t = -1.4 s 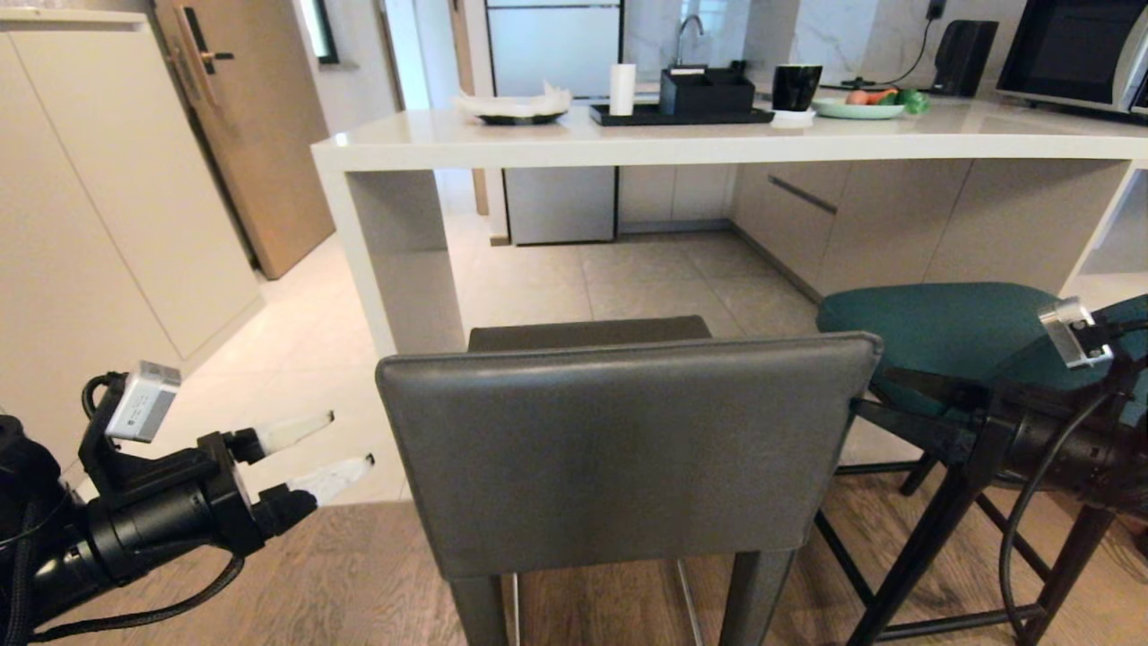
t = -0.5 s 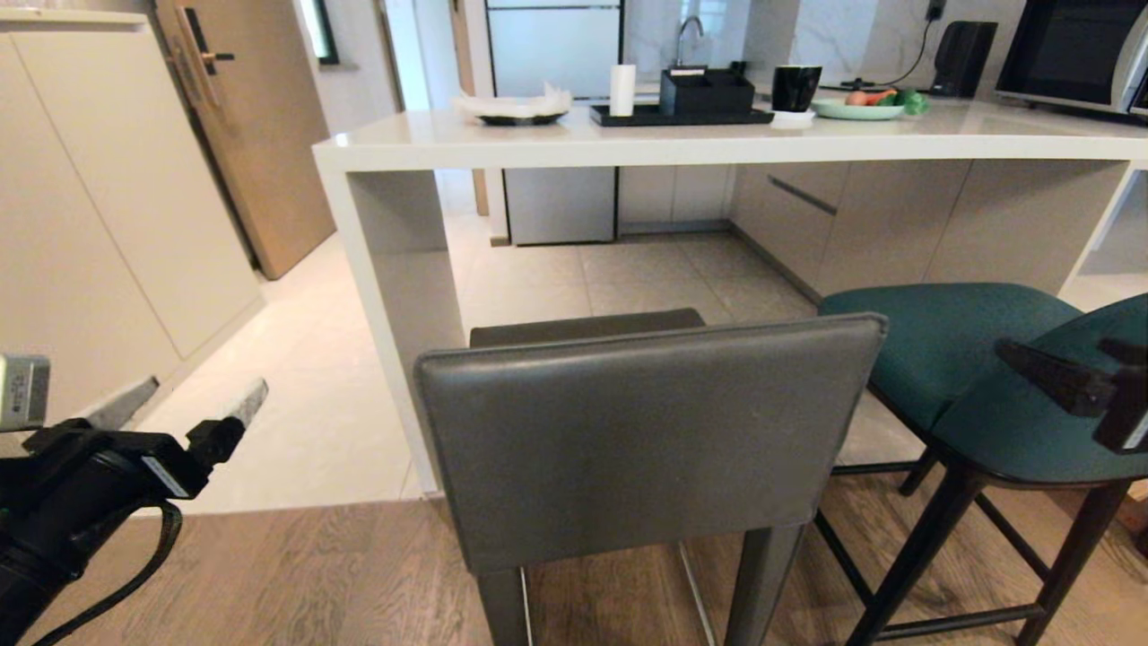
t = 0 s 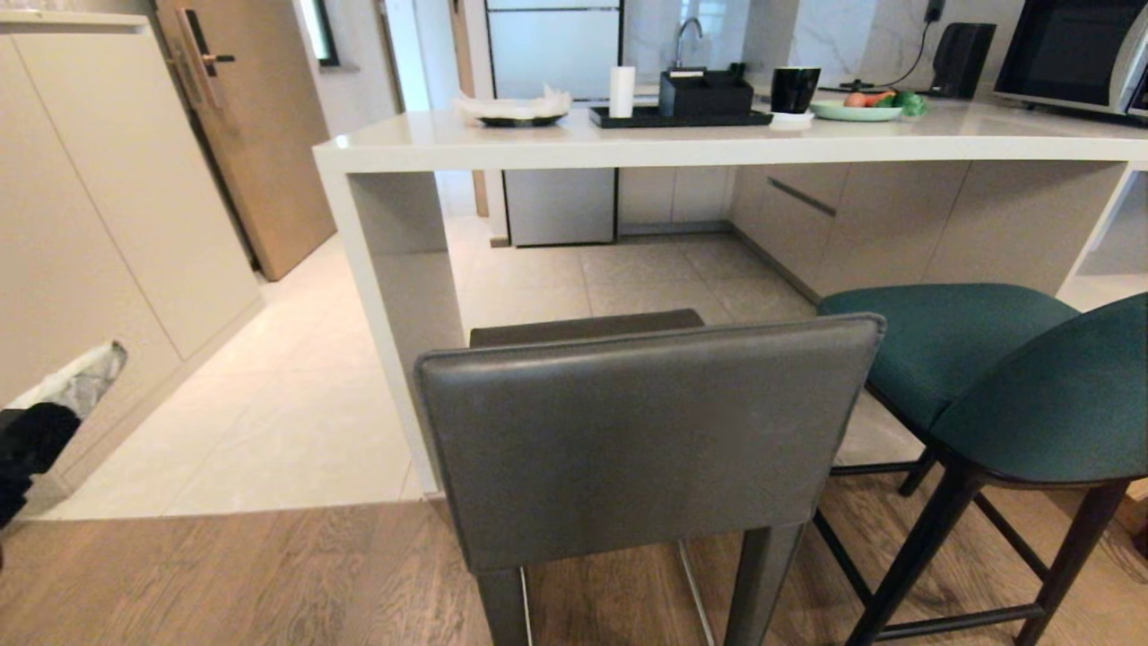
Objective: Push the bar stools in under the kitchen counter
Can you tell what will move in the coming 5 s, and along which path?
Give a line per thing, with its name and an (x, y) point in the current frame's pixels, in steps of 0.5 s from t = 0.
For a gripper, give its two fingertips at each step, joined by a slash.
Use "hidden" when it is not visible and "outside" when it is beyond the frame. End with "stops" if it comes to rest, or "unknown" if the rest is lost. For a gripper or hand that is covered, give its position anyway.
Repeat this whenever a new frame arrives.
robot's left gripper: outside/(129, 334) outside outside outside outside outside outside outside outside outside outside

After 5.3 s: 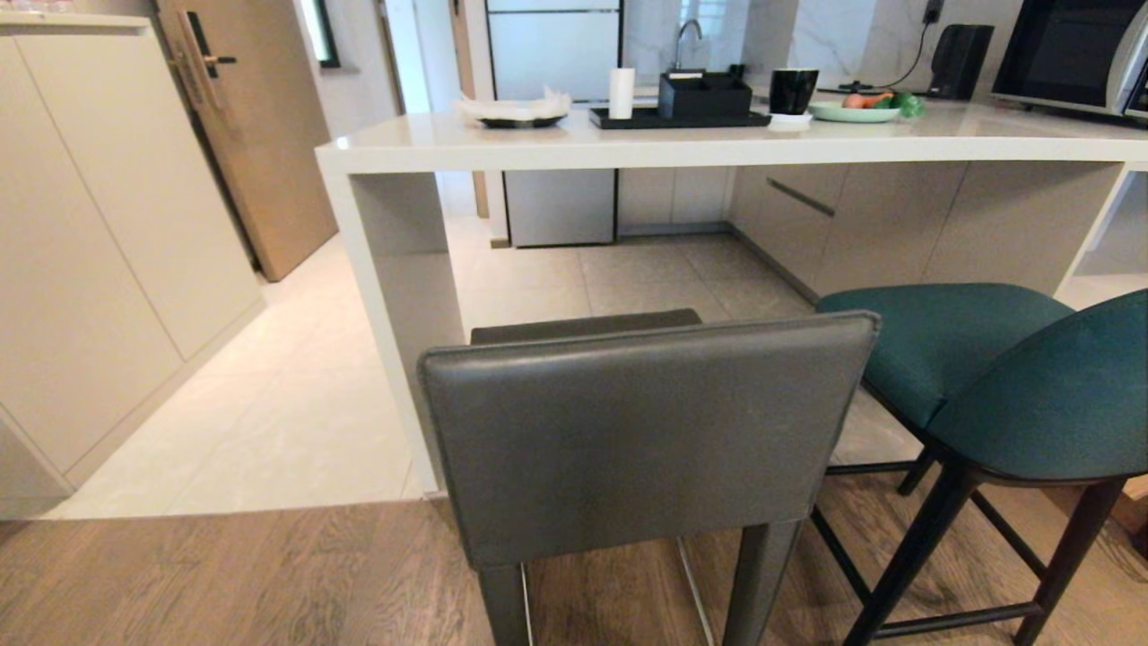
gray leather bar stool: (640, 470) (618, 469) (596, 469) (548, 468) (451, 467) (360, 467) (288, 464) (229, 462) (181, 460) (153, 458) (142, 481)
teal bar stool with black legs: (997, 429) (989, 429) (981, 429) (962, 429) (921, 428) (876, 427) (818, 427) (746, 427) (670, 427) (618, 426) (623, 452)

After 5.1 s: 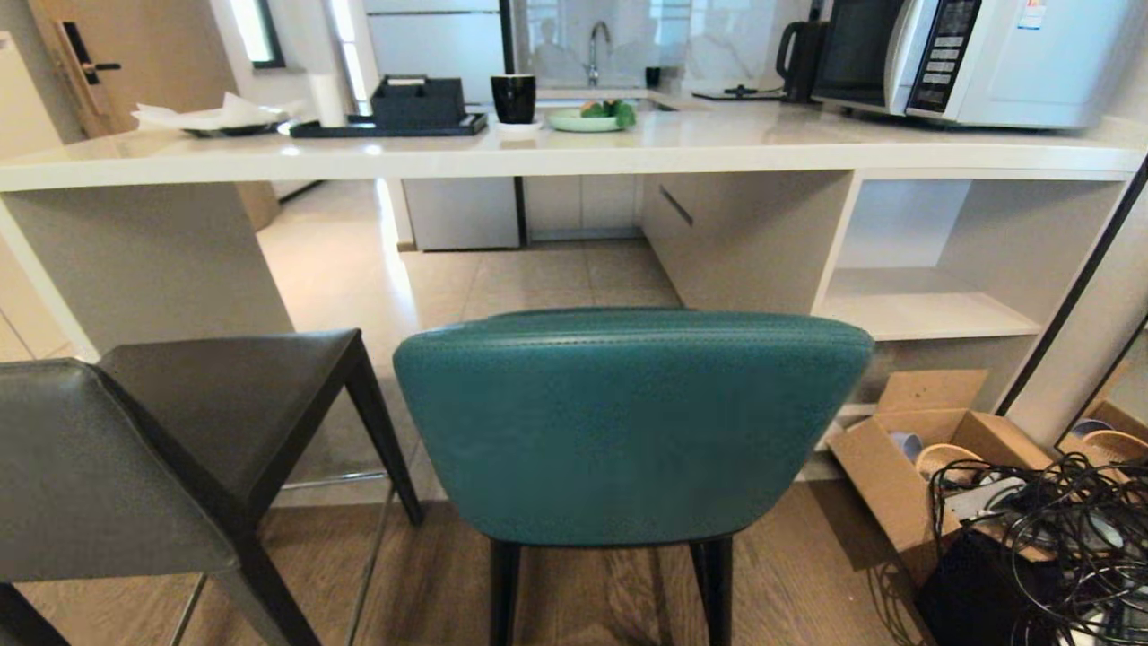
teal bar stool with black legs: (626, 463) (633, 485) (632, 485) (631, 485) (631, 484) (631, 484) (631, 484) (626, 476) (620, 463) (614, 450) (607, 439)
robot's left gripper: outside outside outside (35, 615)/(39, 616) (226, 435)/(230, 436) (370, 407)/(373, 408) (409, 404)/(412, 404) (422, 402)/(424, 403) (431, 408)/(434, 409) (434, 374)/(437, 374) (427, 364)/(429, 364)
robot's right gripper: outside outside outside outside (1035, 446)/(1037, 445) (910, 425)/(912, 425) (856, 416)/(858, 416) (814, 414)/(816, 413) (786, 389)/(788, 389) (787, 387)/(789, 386) (781, 377)/(782, 376)

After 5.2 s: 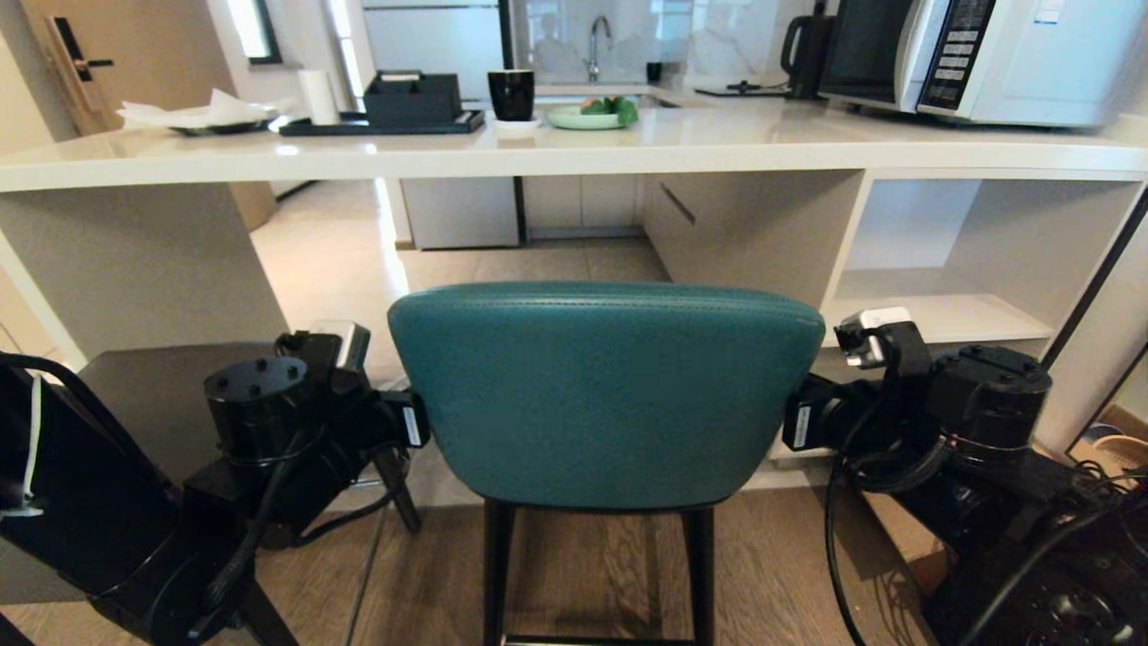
teal bar stool with black legs: (603, 434) (594, 426) (597, 416) (601, 406) (598, 393) (592, 391) (584, 396) (576, 399) (565, 393) (561, 391) (570, 387)
robot's left gripper: (427, 370)/(429, 370) (429, 366)/(431, 366) (431, 359)/(433, 359) (443, 335)/(445, 335) (444, 336)/(446, 336) (439, 334)/(441, 335) (387, 317)/(389, 317) (384, 317)/(386, 317) (393, 315)/(395, 315) (397, 305)/(400, 305) (425, 309)/(428, 309)
robot's right gripper: (775, 366)/(777, 365) (761, 355)/(763, 355) (751, 341)/(753, 341) (756, 352)/(758, 352) (757, 338)/(758, 338) (755, 344)/(757, 344) (772, 338)/(773, 338) (757, 333)/(759, 332) (735, 322)/(737, 321) stops

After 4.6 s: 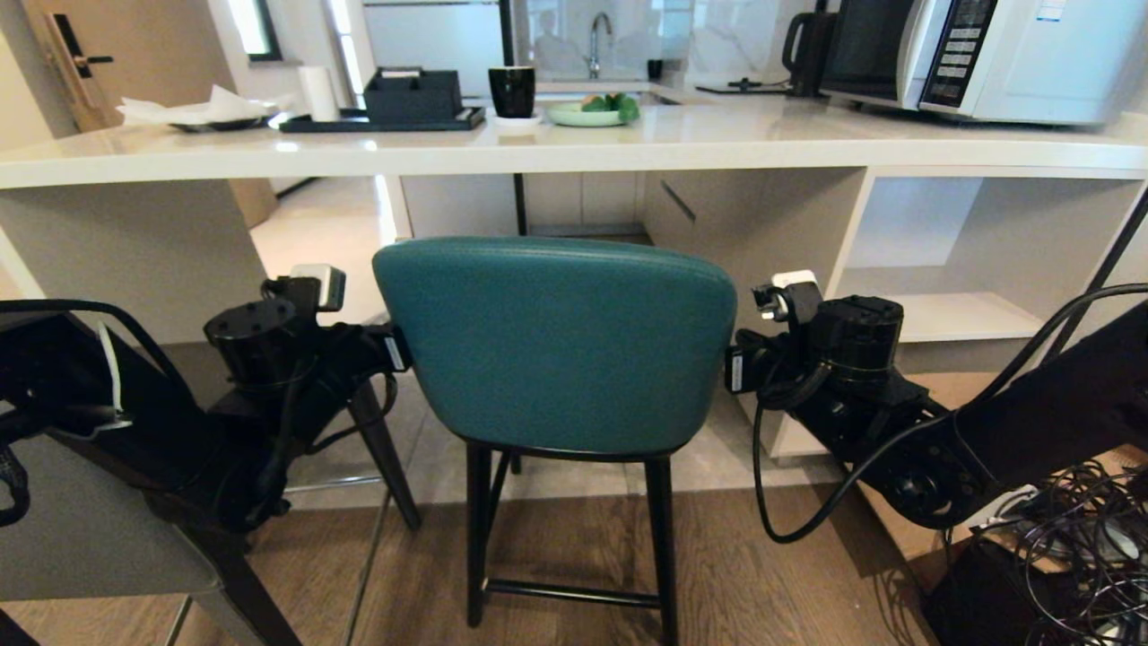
gray leather bar stool: (131, 506) (131, 506) (131, 506) (129, 510) (123, 523) (112, 554) (110, 559) stops
teal bar stool with black legs: (561, 391) (572, 386) (579, 383) (581, 386) (585, 386) (585, 386) (599, 382) (614, 379) (630, 375) (665, 373) (665, 373)
robot's left gripper: (397, 303)/(400, 303) (435, 310)/(438, 310) (456, 312)/(459, 312) (450, 314)/(452, 314) (451, 313)/(453, 314) (451, 313)/(453, 313) (448, 309)/(451, 309) (467, 319)/(470, 319) (512, 320)/(515, 321) (551, 327)/(554, 328) (544, 321)/(546, 321)
robot's right gripper: (741, 325)/(743, 325) (737, 318)/(738, 318) (734, 314)/(736, 314) (738, 325)/(739, 325) (737, 325)/(738, 324) (736, 325)/(737, 324) (738, 324)/(740, 324) (743, 324)/(745, 323) (771, 318)/(773, 318) (803, 314)/(804, 313) (798, 321)/(799, 321)

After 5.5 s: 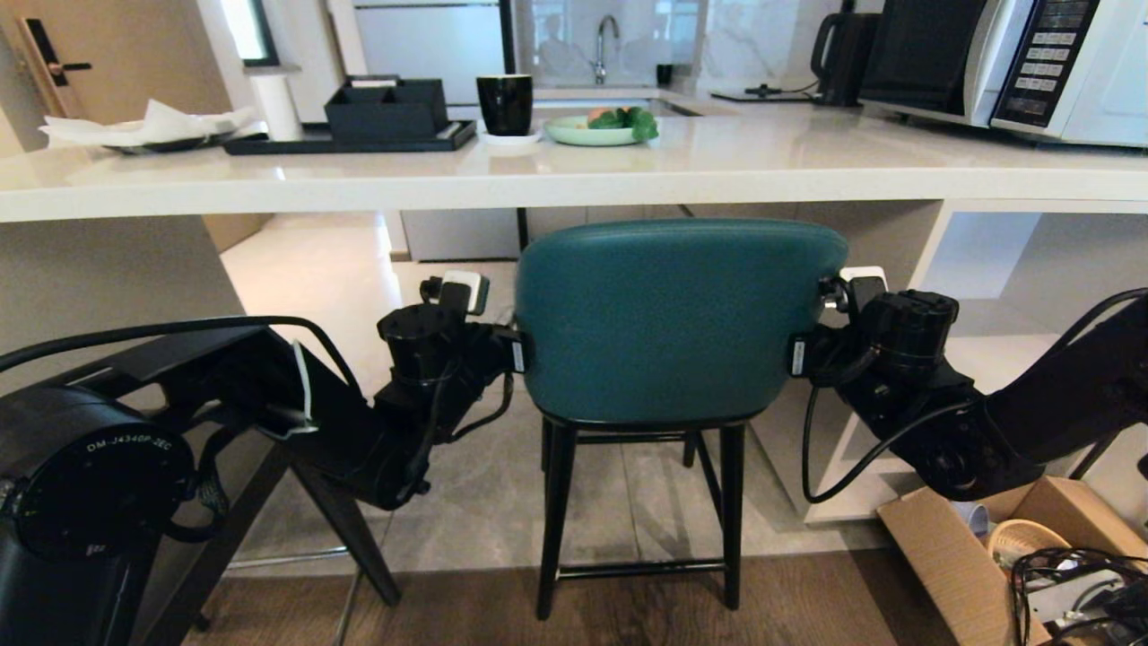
robot's left gripper: (534, 321)/(536, 322) (465, 324)/(467, 324) (386, 313)/(389, 313) (159, 281)/(163, 281) outside outside outside outside outside outside outside
robot's right gripper: (801, 319)/(803, 319) (831, 322)/(833, 322) (935, 310)/(937, 310) outside outside outside outside outside outside outside outside

